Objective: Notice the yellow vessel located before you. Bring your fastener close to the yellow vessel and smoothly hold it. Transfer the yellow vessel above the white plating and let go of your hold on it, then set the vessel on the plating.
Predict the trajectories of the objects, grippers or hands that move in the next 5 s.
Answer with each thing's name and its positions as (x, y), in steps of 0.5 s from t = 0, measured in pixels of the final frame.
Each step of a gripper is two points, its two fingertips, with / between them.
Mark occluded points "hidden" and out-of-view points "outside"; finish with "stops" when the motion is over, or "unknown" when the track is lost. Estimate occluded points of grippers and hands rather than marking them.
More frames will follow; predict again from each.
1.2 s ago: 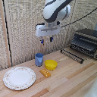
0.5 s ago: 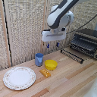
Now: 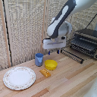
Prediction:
yellow plastic bowl: (51, 65) (51, 65) (51, 65) (51, 64) (50, 63) (52, 56) (49, 49) (44, 46) (36, 46) (25, 54) (21, 63)
gripper: (58, 53)/(50, 54) (60, 61)/(52, 62) (60, 64)/(52, 65) (58, 64)/(53, 65) (57, 64)/(56, 64) (59, 56)/(59, 56) (58, 47)/(58, 47) (51, 44)/(51, 44) (43, 45)/(43, 45) (32, 51)/(32, 52) (25, 64)/(25, 64)

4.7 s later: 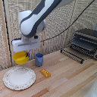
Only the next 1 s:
yellow plastic bowl: (21, 58) (20, 67) (20, 76)
gripper: (28, 56)/(28, 56) (25, 69)/(24, 69) (25, 77)/(25, 77)

